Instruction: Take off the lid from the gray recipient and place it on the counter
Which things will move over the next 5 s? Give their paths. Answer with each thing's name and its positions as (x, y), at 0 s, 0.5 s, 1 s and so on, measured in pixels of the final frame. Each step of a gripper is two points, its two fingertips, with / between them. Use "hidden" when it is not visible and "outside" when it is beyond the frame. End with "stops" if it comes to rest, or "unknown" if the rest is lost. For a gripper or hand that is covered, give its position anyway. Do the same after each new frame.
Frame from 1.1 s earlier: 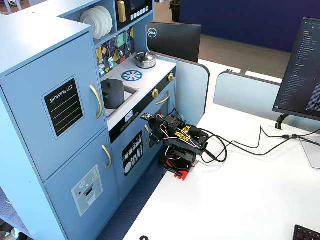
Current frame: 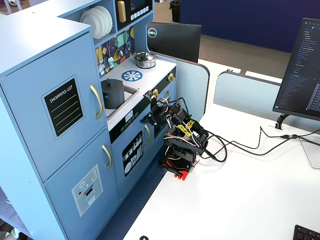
gray pot lid: (112, 86) (112, 86) (112, 86) (112, 86) (113, 83) (114, 75) (133, 67) (143, 76) (142, 80) stops
black robot gripper: (141, 122)/(142, 120) (125, 94)/(129, 89) (114, 89)/(121, 84) (109, 87)/(115, 83) (107, 84)/(111, 81) (110, 75)/(113, 72) (130, 66)/(133, 64) (141, 75)/(143, 73) (139, 79)/(142, 77) (134, 83)/(142, 76) (133, 78)/(141, 73)

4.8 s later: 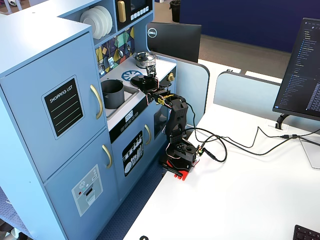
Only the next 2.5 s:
black robot gripper: (134, 83)/(142, 76) (131, 72)/(141, 69) (138, 118)/(141, 111) (148, 143)/(147, 140) (150, 148)/(149, 146) (150, 149)/(149, 146)

